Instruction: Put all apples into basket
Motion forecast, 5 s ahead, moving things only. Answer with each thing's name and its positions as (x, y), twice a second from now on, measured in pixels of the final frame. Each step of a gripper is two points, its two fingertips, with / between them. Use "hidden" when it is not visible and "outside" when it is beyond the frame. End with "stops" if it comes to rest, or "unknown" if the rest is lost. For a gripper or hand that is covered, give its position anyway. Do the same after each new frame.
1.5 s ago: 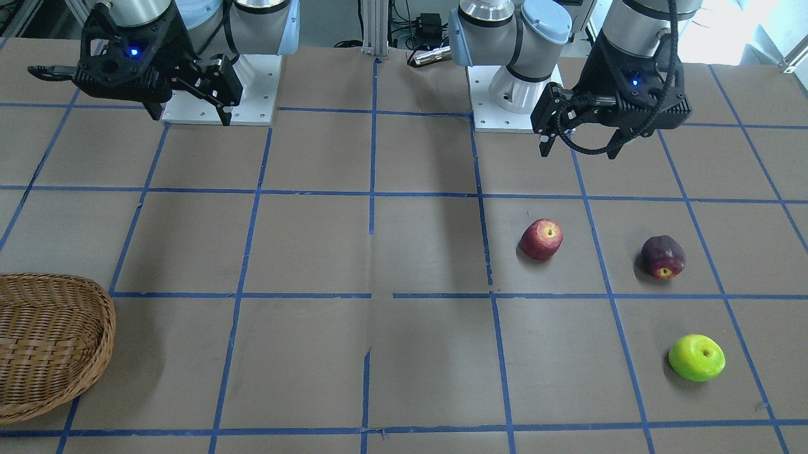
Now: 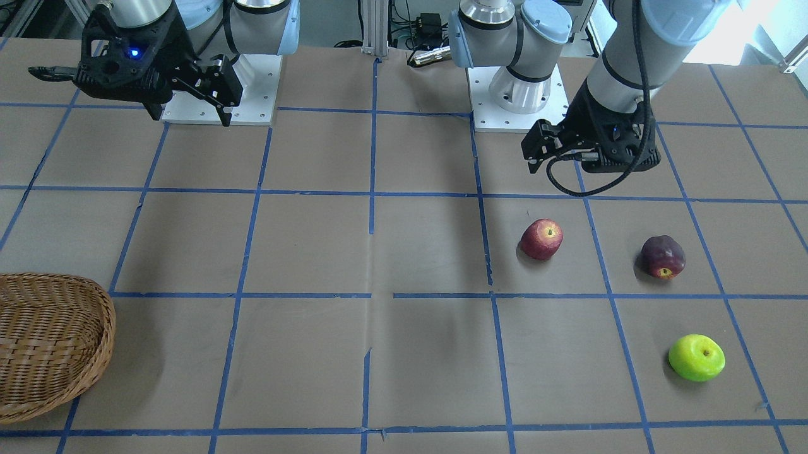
red apple: (542, 240) (542, 240) (542, 240) (542, 240) (542, 240) (540, 240) (538, 242) (512, 254) (461, 279) (414, 300) (384, 310)
robot's left gripper: (585, 167)/(533, 170) (588, 207)/(545, 213) (585, 224)/(546, 232) (574, 228)/(537, 235) (561, 225)/(525, 231) (551, 231)/(515, 235) (553, 237)/(517, 241) (551, 241)/(522, 244) (514, 269)/(483, 275) (429, 291)/(392, 298) (399, 293)/(358, 301)

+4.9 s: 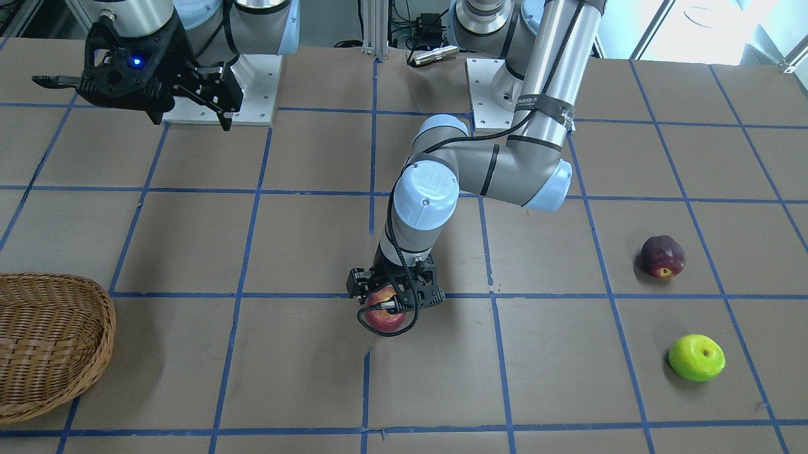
red apple: (384, 310) (384, 310) (384, 310) (384, 310) (384, 310) (384, 310) (384, 310) (340, 310) (249, 310) (158, 310) (111, 310)
dark purple apple: (662, 257) (662, 257) (662, 257) (662, 257) (662, 257) (662, 256) (663, 254) (628, 264) (556, 285) (483, 306) (435, 313)
robot's left gripper: (402, 292)/(363, 300) (421, 305)/(375, 315) (583, 310)/(536, 318) (705, 279)/(660, 280) (704, 254)/(666, 249) (688, 252)/(653, 248) (674, 261)/(642, 258) (678, 256)/(649, 256) (621, 275)/(588, 278) (530, 299)/(497, 307) (420, 307)/(384, 318)
robot's right gripper: (226, 128)/(163, 122) (232, 144)/(171, 138) (249, 188)/(190, 183) (329, 247)/(275, 238) (389, 282)/(339, 270) (405, 296)/(358, 286) (406, 305)/(360, 295) (410, 312)/(367, 303) (391, 314)/(353, 306) (244, 310)/(202, 301) (79, 303)/(29, 299)

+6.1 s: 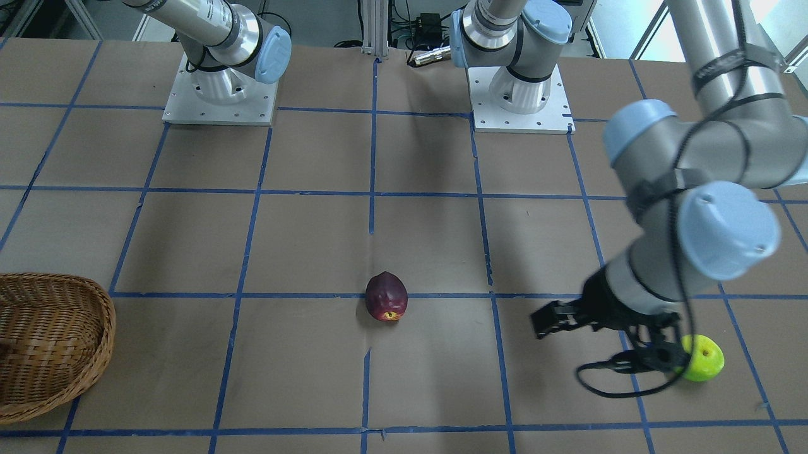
dark purple apple: (385, 298) (385, 298) (385, 298) (385, 298) (385, 298) (385, 298) (386, 300) (345, 307) (259, 319) (172, 330) (61, 329)
green apple: (696, 358) (697, 356) (699, 354) (700, 353) (699, 353) (698, 352) (705, 354) (669, 350) (575, 339) (482, 328) (402, 310)
robot's left gripper: (588, 326)/(537, 332) (736, 358)/(683, 358) (739, 368)/(692, 369) (731, 361)/(689, 365) (737, 361)/(694, 366) (724, 355)/(683, 360) (715, 349)/(678, 353) (696, 352)/(652, 355) (625, 344)/(583, 349) (513, 322)/(472, 331) (411, 299)/(369, 309)
robot's right gripper: outside outside (20, 304)/outside (197, 291)/(134, 297) (357, 277)/(304, 288) (399, 280)/(352, 292) (410, 284)/(364, 295) (409, 297)/(367, 307) (393, 306)/(354, 314) (240, 336)/(190, 334) (82, 335)/(25, 338)

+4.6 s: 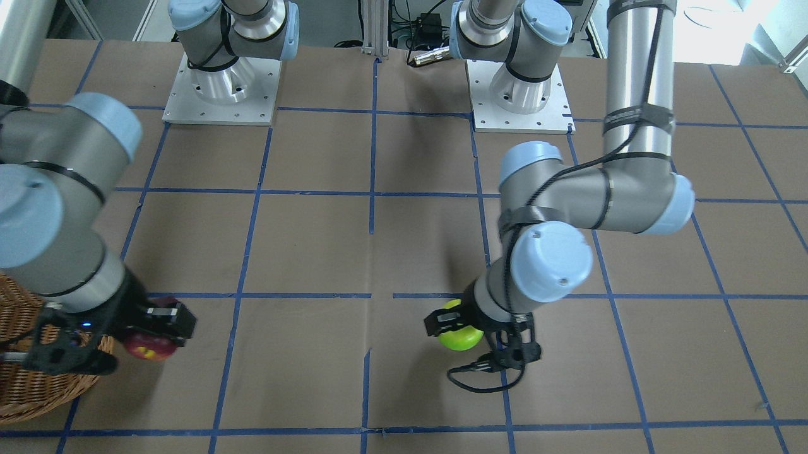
dark purple apple: (151, 333) (32, 328) (5, 333) (9, 337) (12, 336) (20, 328) stops
green apple: (460, 325) (384, 305) (373, 303) stops
robot's left gripper: (482, 320)/(440, 330) (402, 295)/(360, 305) (394, 289)/(350, 302) (465, 299)/(410, 309) (584, 227)/(521, 232) (593, 148)/(529, 152) (594, 122)/(533, 126) (610, 126)/(548, 131) (622, 128)/(561, 134) (629, 125)/(569, 133) (638, 136)/(576, 144)
robot's right gripper: (191, 339)/(139, 336) (62, 332)/(5, 337) (21, 337)/outside (21, 338)/outside (19, 324)/outside (92, 304)/(27, 311) (259, 292)/(199, 293) (342, 292)/(288, 289) (389, 295)/(340, 290) (404, 299)/(357, 294) (402, 303)/(356, 297)

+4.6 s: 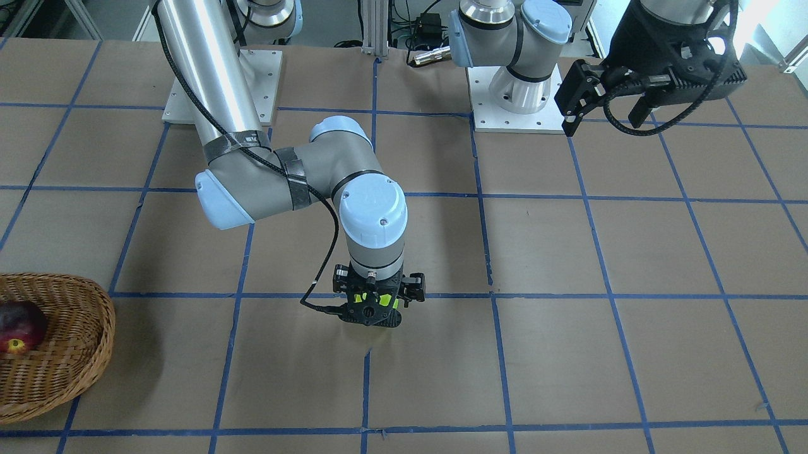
green apple: (376, 301) (376, 301) (376, 301) (376, 301) (376, 301) (361, 310) (292, 327) (186, 330) (79, 334) (44, 339) (61, 344)
robot's right gripper: (404, 300)/(357, 295) (401, 303)/(355, 297) (401, 304)/(355, 298) (401, 302)/(355, 296) (401, 304)/(355, 298) (395, 310)/(353, 304) (322, 328)/(275, 318) (167, 338)/(111, 333) (64, 334)/(6, 333) (73, 340)/(19, 340) (77, 308)/(15, 309)

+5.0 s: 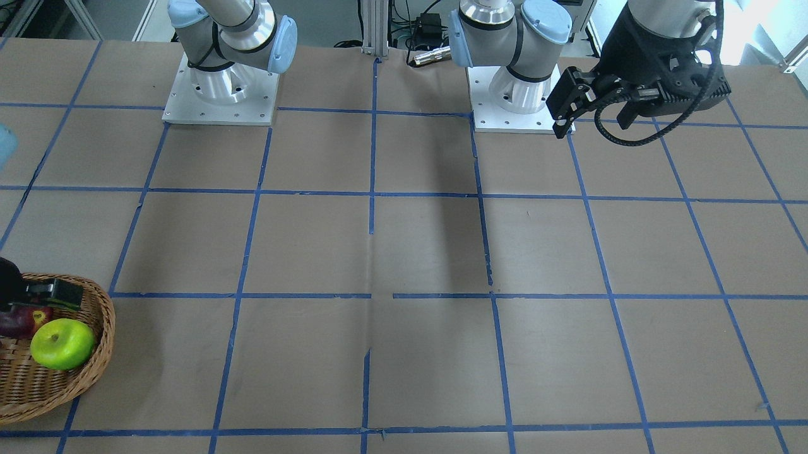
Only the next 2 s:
robot's left gripper: (617, 126)/(559, 134) (606, 142)/(546, 147) (612, 138)/(549, 143) stops
robot's right gripper: (77, 304)/(15, 304) (136, 211)/(71, 211) (184, 136)/(121, 133) (209, 122)/(147, 120) (221, 123)/(159, 121)

